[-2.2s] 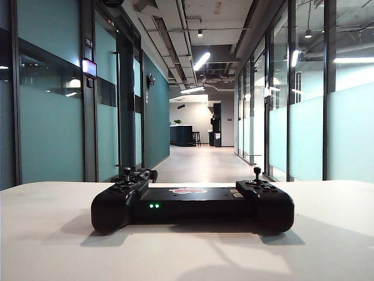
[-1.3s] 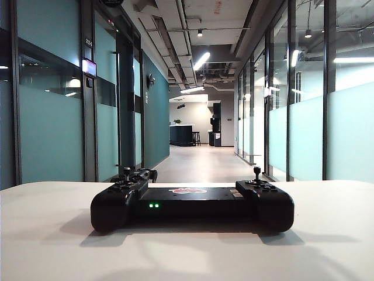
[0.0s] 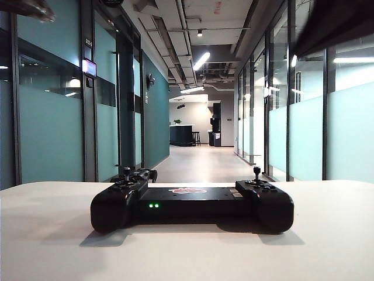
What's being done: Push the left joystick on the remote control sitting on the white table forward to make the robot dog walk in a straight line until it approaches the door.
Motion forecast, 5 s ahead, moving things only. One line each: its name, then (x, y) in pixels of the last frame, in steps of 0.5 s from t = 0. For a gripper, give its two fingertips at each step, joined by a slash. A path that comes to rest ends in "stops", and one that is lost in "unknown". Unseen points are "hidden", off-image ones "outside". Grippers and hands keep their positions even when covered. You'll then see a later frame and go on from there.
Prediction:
black remote control: (192, 205) (192, 205) (192, 205) (192, 205) (192, 205) (192, 205) (192, 204) (191, 204) (195, 202) (204, 204) (207, 204)
robot's left gripper: (48, 17)/(48, 17) (88, 16)/(88, 16) (89, 28)/(89, 28) (91, 27)/(91, 27) (91, 27)/(91, 27) (91, 27)/(91, 27) (91, 27)/(91, 27) (91, 27)/(91, 27) (91, 27)/(91, 27) (102, 45)/(102, 45) (138, 105)/(138, 105)
robot's right gripper: (296, 56)/(297, 57) (280, 115)/(281, 116) (255, 109)/(300, 127) (242, 144)/(302, 160) (252, 182)/(312, 188) (244, 200)/(302, 204) (236, 211)/(294, 217) (241, 210)/(283, 215) (248, 210)/(282, 215) (263, 214)/(299, 217) (263, 214)/(299, 217)

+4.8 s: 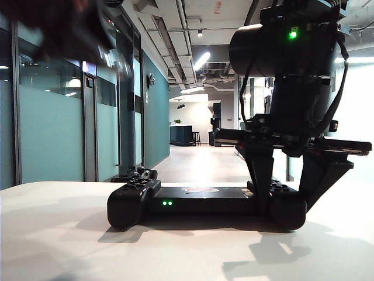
black robot dog: (134, 184) (134, 184) (134, 184) (134, 184) (134, 184) (134, 184) (134, 184) (138, 183) (146, 180) (157, 174) (168, 168)
robot's left gripper: (128, 77)/(128, 77) (148, 142)/(148, 142) (158, 160)/(158, 160) (150, 177)/(150, 177) (153, 175)/(153, 175) (155, 172)/(155, 172) (152, 176)/(152, 176) stops

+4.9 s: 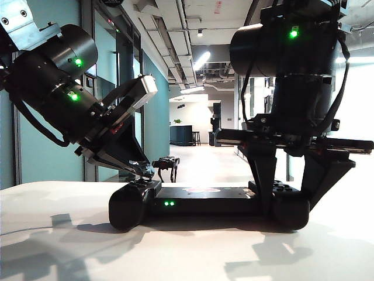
black robot dog: (166, 169) (172, 166) (177, 162) (181, 160) stops
robot's left gripper: (153, 176)/(153, 176) (153, 176)/(153, 176) (154, 176)/(154, 176) (139, 72)/(139, 72) outside outside outside outside outside (0, 16)/(0, 16) outside
robot's right gripper: (266, 215)/(301, 217) (266, 215)/(302, 217) (267, 215)/(302, 217) (267, 216)/(302, 218) (269, 216)/(304, 217) (255, 216)/(309, 219) (259, 148)/(311, 153) (297, 57)/(298, 58) (302, 47)/(303, 48) stops

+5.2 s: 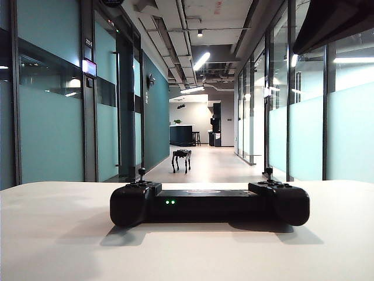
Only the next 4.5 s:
robot's right gripper: (301, 48)/(302, 48) (301, 49)/(302, 49) (301, 49)/(302, 49) (301, 49)/(302, 49) (301, 49)/(302, 49) (301, 49)/(302, 49) (356, 35)/(357, 35) outside outside outside

